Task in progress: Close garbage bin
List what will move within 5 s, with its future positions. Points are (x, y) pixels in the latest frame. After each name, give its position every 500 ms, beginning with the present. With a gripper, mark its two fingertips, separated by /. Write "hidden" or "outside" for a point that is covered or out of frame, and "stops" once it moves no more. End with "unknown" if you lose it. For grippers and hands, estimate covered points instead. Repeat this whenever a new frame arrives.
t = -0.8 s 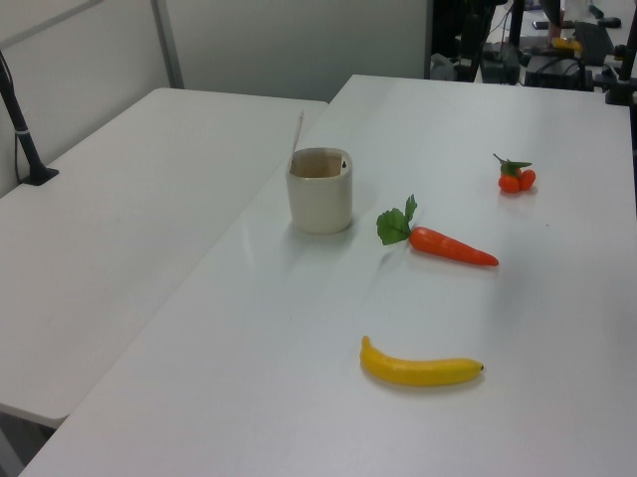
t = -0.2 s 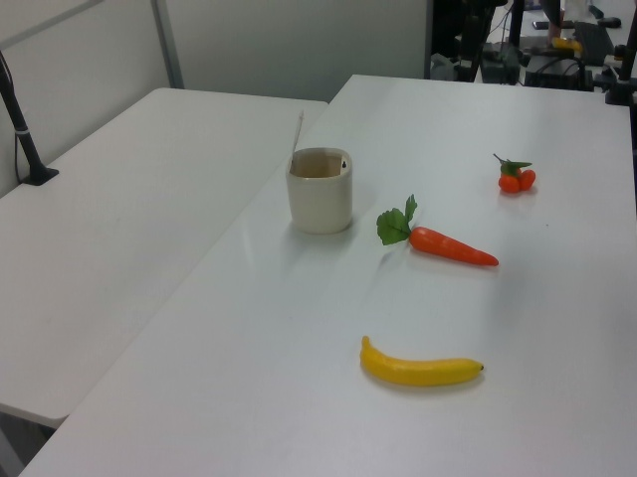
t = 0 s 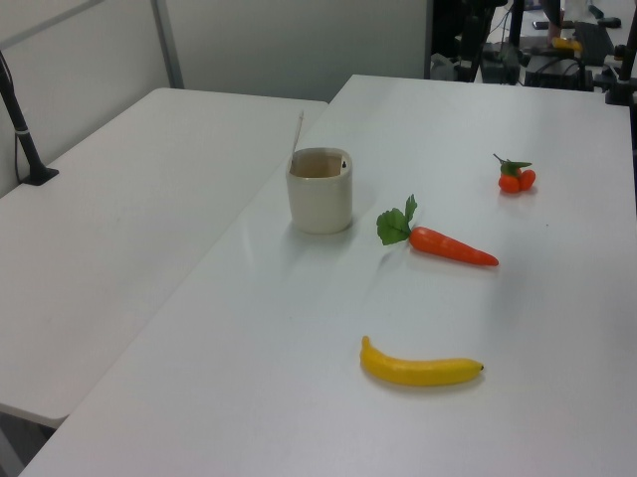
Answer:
gripper: (472, 67)/(463, 81) (468, 78)/(462, 88) (465, 85)/(464, 87) (457, 86)/(457, 86) (442, 88)/(442, 88) (410, 84)/(410, 84) (372, 64)/(372, 65) (321, 68)/(321, 68) (295, 90)/(295, 90) (291, 108)/(291, 109) (296, 112)/(296, 112)

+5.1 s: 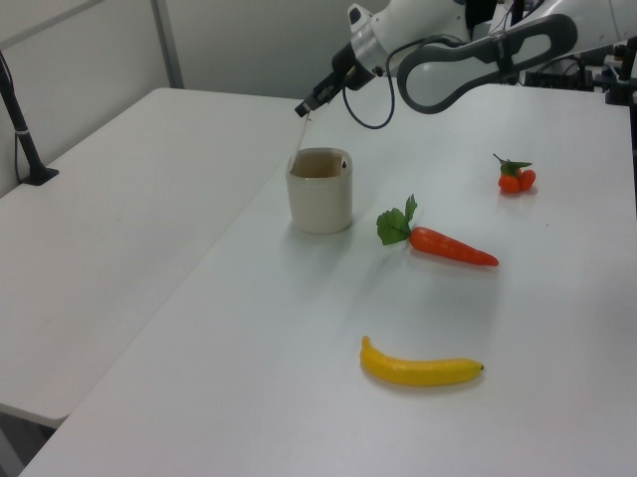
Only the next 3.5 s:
cream garbage bin lid: (300, 142) (311, 149) (316, 158) stops
gripper: (300, 112)/(299, 112) (323, 125)/(323, 125) (333, 148)/(333, 148) (339, 160)/(339, 160) (339, 158)/(339, 158) (365, 131)/(365, 131) (433, 94)/(427, 100) (478, 57)/(458, 67)

